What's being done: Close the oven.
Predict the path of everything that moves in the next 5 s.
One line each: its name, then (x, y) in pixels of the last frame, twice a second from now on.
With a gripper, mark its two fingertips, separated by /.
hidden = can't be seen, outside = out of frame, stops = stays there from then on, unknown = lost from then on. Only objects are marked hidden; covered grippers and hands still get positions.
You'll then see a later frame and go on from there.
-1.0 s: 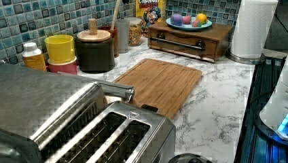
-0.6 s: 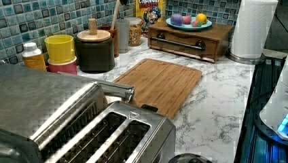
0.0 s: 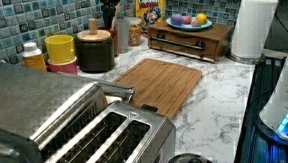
glass oven door with metal handle: (89, 100) (89, 100) (89, 100) (89, 100) (89, 100) (89, 100) (89, 100) (89, 100) (89, 100) (89, 99) (86, 94)
black robot gripper: (107, 29)/(109, 28) (109, 55)/(112, 53) (103, 70)/(106, 68) (101, 73)/(103, 71) (93, 81)/(95, 80) (93, 84)/(96, 82) (98, 88)/(101, 86) (101, 90)/(104, 89) (103, 92)/(106, 90) (104, 90)/(106, 88) (97, 81)/(99, 79)

